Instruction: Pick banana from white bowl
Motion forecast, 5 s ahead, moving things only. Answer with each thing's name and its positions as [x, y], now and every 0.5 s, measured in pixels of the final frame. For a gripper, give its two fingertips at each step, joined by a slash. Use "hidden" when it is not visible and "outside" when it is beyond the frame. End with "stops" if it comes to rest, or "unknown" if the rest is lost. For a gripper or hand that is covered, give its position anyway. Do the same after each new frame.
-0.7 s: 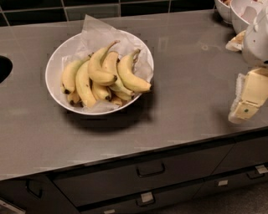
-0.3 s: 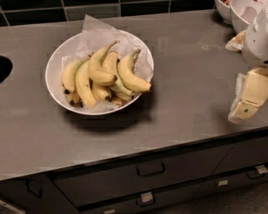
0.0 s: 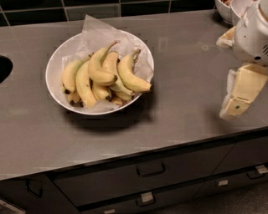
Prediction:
robot gripper: [225, 117]/[218, 43] [194, 111]/[183, 39] [183, 110]/[170, 38] [165, 109]/[150, 34] [138, 103]/[128, 30] [113, 97]/[113, 31] [105, 97]/[112, 36] [100, 101]/[108, 41] [99, 101]/[107, 46] [100, 99]/[106, 47] [95, 97]/[102, 46]

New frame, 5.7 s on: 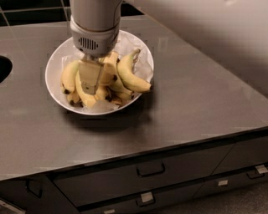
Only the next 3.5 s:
curved yellow banana: [100, 66] [100, 66] [100, 66] [100, 64] [99, 60] [100, 58] [100, 53] [100, 46]
robot gripper: [90, 93]/[96, 45] [89, 94]/[96, 48] [90, 93]/[96, 52] [93, 84]/[97, 62] [94, 79]/[97, 61] [95, 77]/[99, 59] [98, 72]/[104, 54] [102, 64]/[108, 47]

